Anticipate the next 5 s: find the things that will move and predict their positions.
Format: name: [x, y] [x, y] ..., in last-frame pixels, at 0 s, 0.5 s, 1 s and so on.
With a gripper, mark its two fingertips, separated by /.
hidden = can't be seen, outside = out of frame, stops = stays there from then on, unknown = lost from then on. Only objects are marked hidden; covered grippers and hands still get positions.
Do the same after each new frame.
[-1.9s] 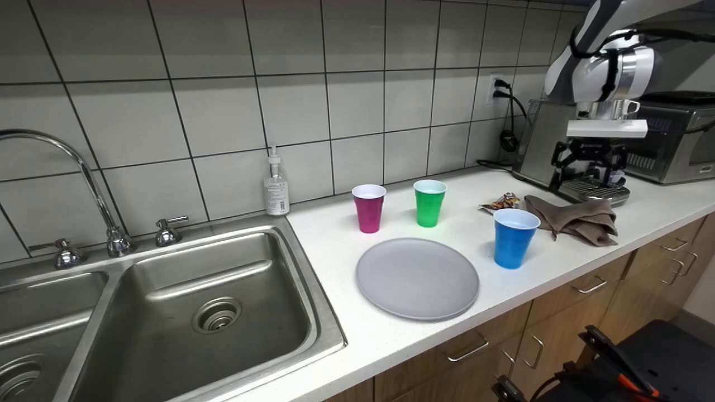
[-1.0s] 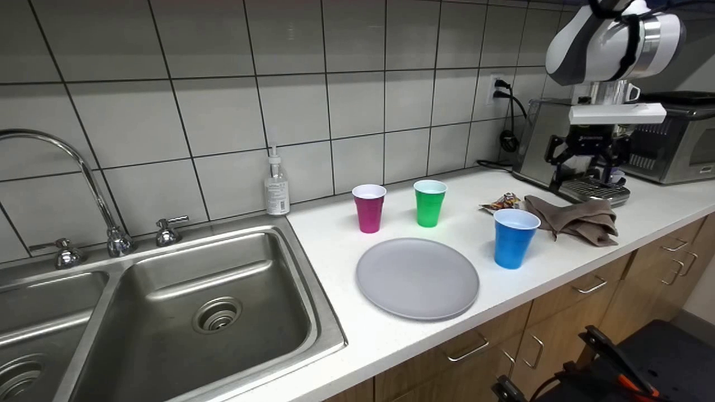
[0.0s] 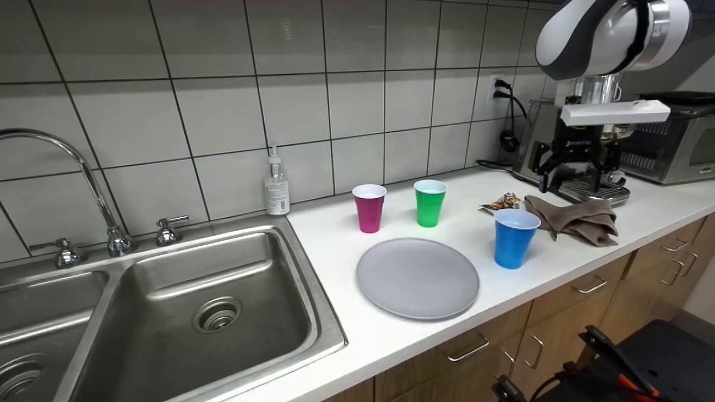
blue plastic cup: [514, 238] [514, 238] [514, 238] [514, 238] [514, 238] [514, 238] [514, 236] [514, 230] [514, 223] [504, 227] [490, 234]
gripper: [591, 191]/[546, 192] [585, 200]/[540, 202] [580, 210]/[536, 212] [572, 218]/[530, 221] [560, 221]/[520, 224] [549, 228]/[520, 231] [535, 230]/[530, 230] [532, 226]/[530, 226] [533, 215]/[531, 216] [532, 213]/[530, 213] [511, 224]/[508, 225]

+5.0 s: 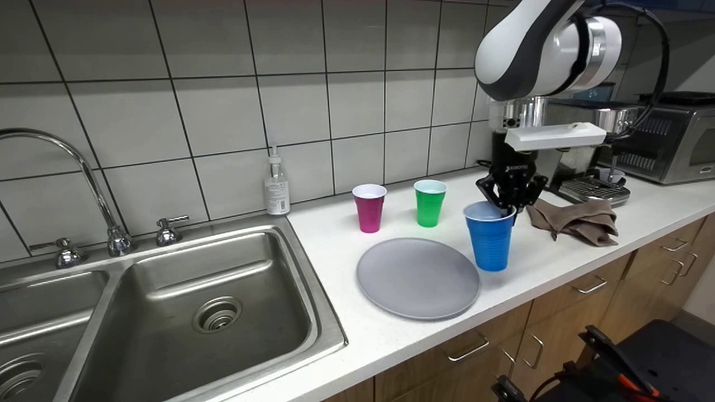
blue plastic cup: [490, 234] [473, 247] [458, 257] [453, 262] [447, 266] [445, 263] [452, 265] stops
gripper: [511, 224]/[508, 225] [488, 234]/[486, 234] [478, 247]/[476, 247] [472, 255]/[469, 256] [465, 255]/[463, 255] [464, 253]/[458, 254] [474, 249]/[447, 255] [478, 240]/[441, 247] [485, 231]/[448, 238] [499, 212]/[461, 218] [505, 191]/[469, 196]

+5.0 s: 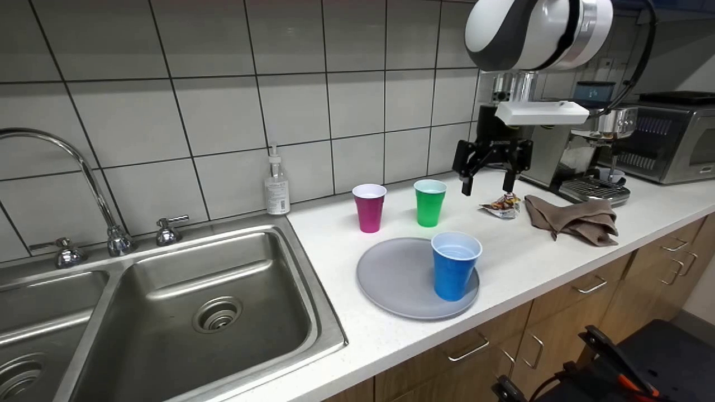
gripper: [505, 191]/[469, 196] [496, 173]/[462, 177] [486, 169]/[454, 174] [476, 170]/[447, 175] [468, 174]/[440, 180] [463, 175]/[436, 182] [460, 179]/[434, 186] [460, 181]/[433, 188] [460, 183]/[434, 190] [457, 186]/[436, 192] [451, 190]/[445, 192]

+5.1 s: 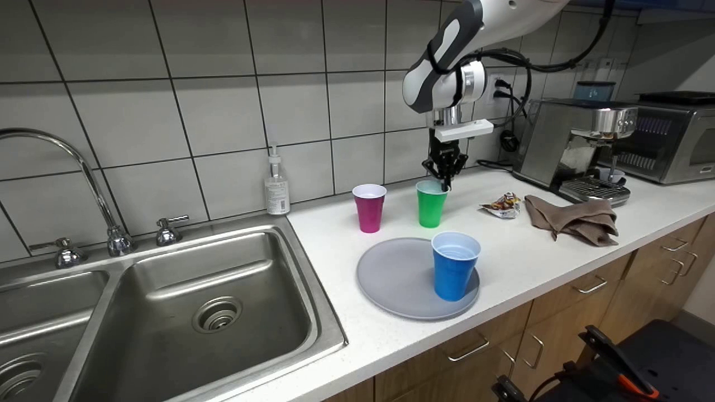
green plastic cup: [431, 202] [430, 201] [435, 196] [441, 190] [446, 188] [450, 194] [447, 201] [441, 210] [434, 219] [430, 227] [427, 232]
gripper: [448, 190]/[446, 191] [446, 188]/[444, 189] [450, 186]/[448, 187] [453, 175]/[452, 176] [458, 171]/[457, 171] [466, 176]/[464, 176] [464, 183]/[463, 183] [456, 192]/[454, 192] [451, 199]/[449, 200] [447, 208]/[445, 208] [445, 214]/[443, 214]

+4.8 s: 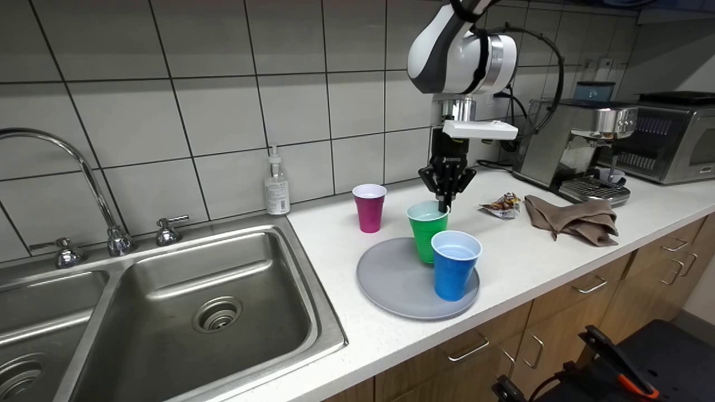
gripper: [446, 212]/[444, 212] [444, 215]/[442, 215] [441, 216]/[439, 216] [441, 219]/[435, 219] [450, 215]/[426, 215] [456, 202]/[423, 202] [457, 201]/[424, 201] [457, 201]/[424, 201] [449, 201]/[417, 202] [439, 197]/[409, 202] [425, 192]/[396, 199]

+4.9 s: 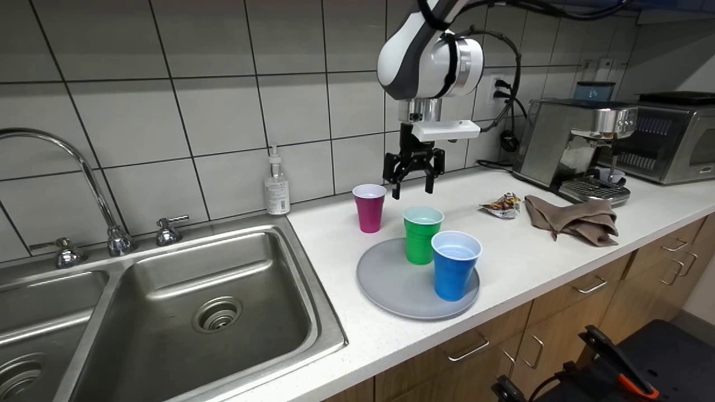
gripper: [427, 192]/[398, 199] [410, 193]/[383, 201] [396, 194]/[370, 203] [386, 192]/[361, 202] [376, 192]/[352, 202] [372, 195]/[348, 205] [365, 201]/[352, 207] [358, 202]/[357, 202] [356, 202]/[355, 202] [349, 201]/[347, 201] [346, 200]/[345, 200]

